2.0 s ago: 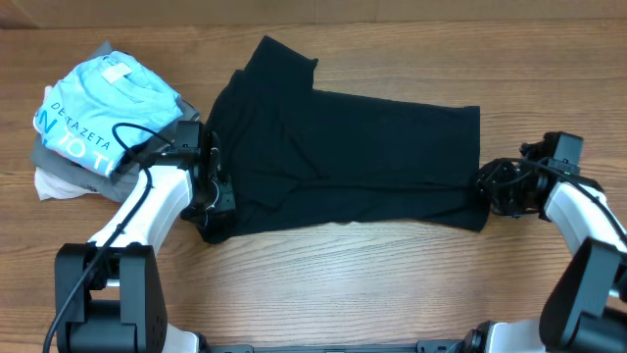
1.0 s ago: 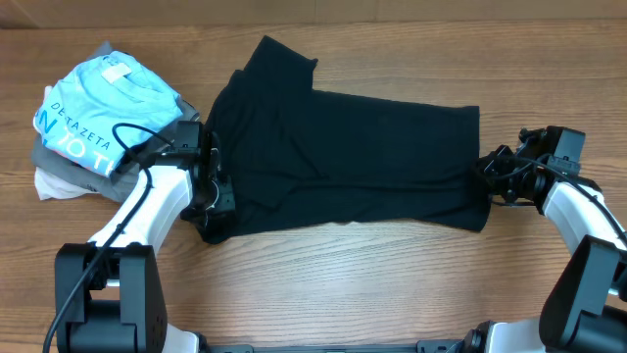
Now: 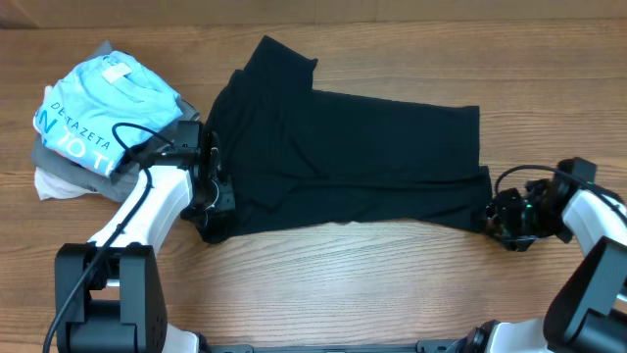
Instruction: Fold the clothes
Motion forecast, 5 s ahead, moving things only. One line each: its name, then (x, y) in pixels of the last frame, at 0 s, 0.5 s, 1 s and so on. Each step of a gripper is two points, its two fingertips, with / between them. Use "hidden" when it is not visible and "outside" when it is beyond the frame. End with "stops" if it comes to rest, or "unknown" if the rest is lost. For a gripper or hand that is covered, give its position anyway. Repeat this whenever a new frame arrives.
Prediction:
black t-shirt: (331, 155) (333, 156) (347, 165) (352, 170) (354, 170) (354, 170) (354, 170) (353, 170) (350, 171) (342, 174) (338, 175)
robot's left gripper: (222, 209)/(222, 209) (221, 210)/(221, 210) (220, 207)/(220, 206) (203, 208)/(223, 203) (210, 213)/(235, 205) (209, 219)/(229, 214) (222, 209)/(243, 205) (239, 219)/(246, 219) (213, 217)/(213, 217) (206, 221)/(206, 221) (188, 232)/(212, 225)
robot's right gripper: (475, 218)/(488, 235) (484, 232)/(484, 232) (509, 237)/(509, 237) (504, 238)/(513, 252) (504, 242)/(516, 262) (497, 242)/(515, 272) (497, 240)/(516, 271) (497, 237)/(516, 269) (499, 247)/(501, 249) (501, 247)/(503, 250) (502, 233)/(514, 253)

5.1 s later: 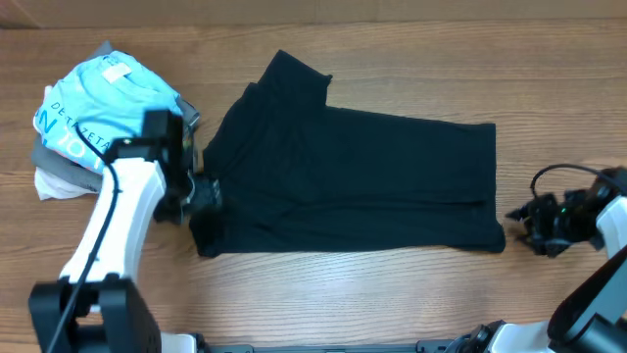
black t-shirt: (338, 176) (338, 176) (338, 176) (339, 176) (350, 183) (362, 190) (350, 201) (341, 208) stops
robot's left gripper: (183, 214)/(219, 203) (222, 130)/(263, 127) (242, 169)/(269, 167) (229, 201)/(259, 199) (230, 223)/(259, 220) (236, 209)/(243, 208) (236, 241)/(236, 241) (213, 234)/(241, 228) (231, 91)/(270, 89) (263, 86)/(294, 90) (280, 96)/(290, 99)
robot's right gripper: (508, 220)/(520, 240) (480, 153)/(496, 170) (472, 199)/(474, 201) (470, 215)/(473, 218) (484, 240)/(484, 240) (497, 251)/(499, 253) (498, 250)/(500, 253) (495, 230)/(504, 241) (490, 182)/(504, 200) (486, 186)/(500, 203) (487, 187)/(502, 203)

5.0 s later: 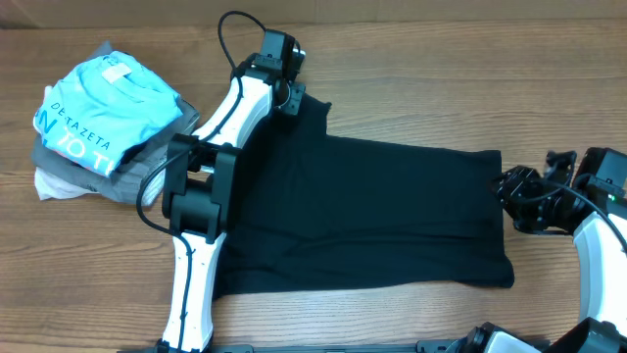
robot's left gripper: (280, 96)/(290, 99) (277, 93)/(277, 93) (275, 114)/(275, 114) (272, 109)/(272, 109) (258, 76)/(294, 83) (260, 89)/(288, 92) (265, 86)/(292, 89) (267, 93)/(290, 95) (275, 104)/(275, 104) (252, 104)/(252, 104) (249, 129)/(249, 129)
robot's right gripper: (487, 187)/(502, 203) (510, 141)/(523, 152) (499, 141)/(515, 155) (490, 160)/(492, 161) (492, 159)/(492, 159) (495, 157)/(495, 157) (495, 157)/(495, 157) (495, 157)/(495, 157) (495, 157)/(495, 157) (495, 166)/(496, 166) (499, 189)/(499, 189)

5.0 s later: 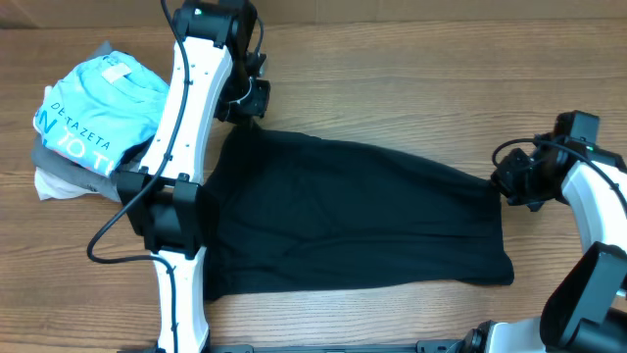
black t-shirt: (343, 216) (345, 234) (346, 242) (346, 242) (345, 243) (345, 243) (346, 243) (347, 242) (346, 242) (351, 240) (362, 235)
robot's left gripper: (250, 126)/(250, 126) (226, 190)/(226, 190) (219, 249)/(219, 249) (201, 248)/(229, 250) (205, 228)/(235, 227) (196, 185)/(229, 182) (196, 187)/(228, 183) (196, 187)/(228, 184) (197, 180)/(230, 177) (197, 178)/(230, 175) (187, 145)/(224, 144)
robot's right gripper: (497, 188)/(497, 188) (505, 203)/(505, 203) (507, 229)/(507, 229) (500, 221)/(524, 239) (500, 226)/(528, 254) (474, 247)/(498, 273) (485, 238)/(500, 254) (503, 229)/(533, 267) (487, 236)/(510, 266) (498, 253)/(499, 254) (519, 210)/(519, 210)

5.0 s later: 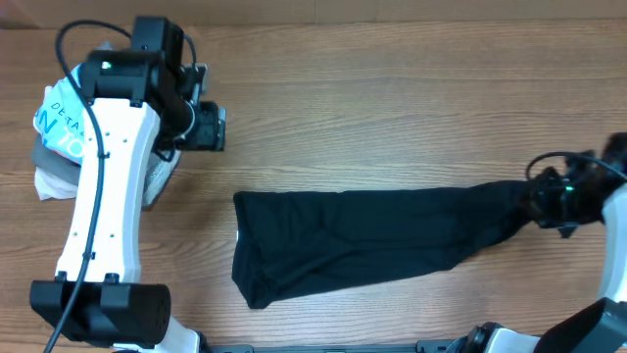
black t-shirt: (362, 234) (340, 239) (331, 241) (331, 241) (331, 241) (331, 241) (331, 241) (331, 241) (332, 243) (334, 249) (298, 221)
robot's left gripper: (186, 142)/(224, 141) (181, 130)/(222, 128) (180, 133)/(223, 132) (175, 134)/(223, 132) (173, 134)/(225, 133) (187, 166)/(238, 162) (206, 215)/(251, 207) (213, 226)/(256, 216) (240, 241)/(277, 234) (265, 262)/(266, 262) (245, 187)/(246, 187)
robot's right gripper: (515, 210)/(515, 210) (409, 218)/(409, 218) (338, 259)/(358, 254) (392, 227)/(392, 227) (319, 230)/(319, 230) (365, 235)/(365, 235) (329, 258)/(329, 258) (362, 219)/(363, 218) (387, 201)/(390, 200) stops

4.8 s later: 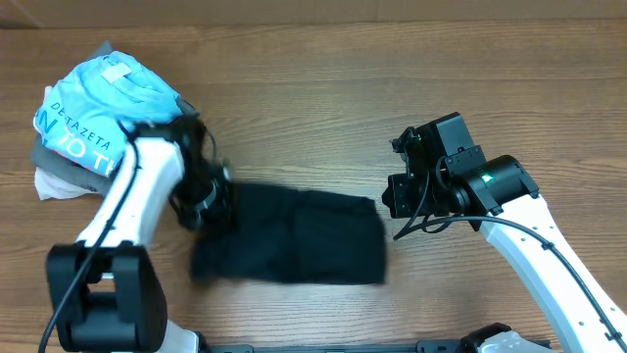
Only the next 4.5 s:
black t-shirt: (291, 235) (310, 200) (329, 216) (329, 214) (326, 208) (331, 209) (350, 212) (351, 213) (350, 216) (350, 220)
robot's left gripper: (235, 228)/(236, 228) (300, 188)/(304, 188) (337, 210)/(350, 211) (326, 215)/(355, 218) (268, 177)/(315, 182) (241, 168)/(293, 170) (280, 199)/(319, 201) (317, 225)/(339, 228) (324, 248)/(324, 248) (327, 246)/(328, 246)
robot's right gripper: (390, 202)/(393, 201) (396, 203)/(399, 203) (409, 207)/(414, 207) (431, 198)/(445, 200) (377, 172)/(395, 171) (377, 211)/(378, 211) (387, 215)/(411, 210) (391, 197)/(417, 194) (373, 186)/(401, 182) (360, 208)/(383, 202)

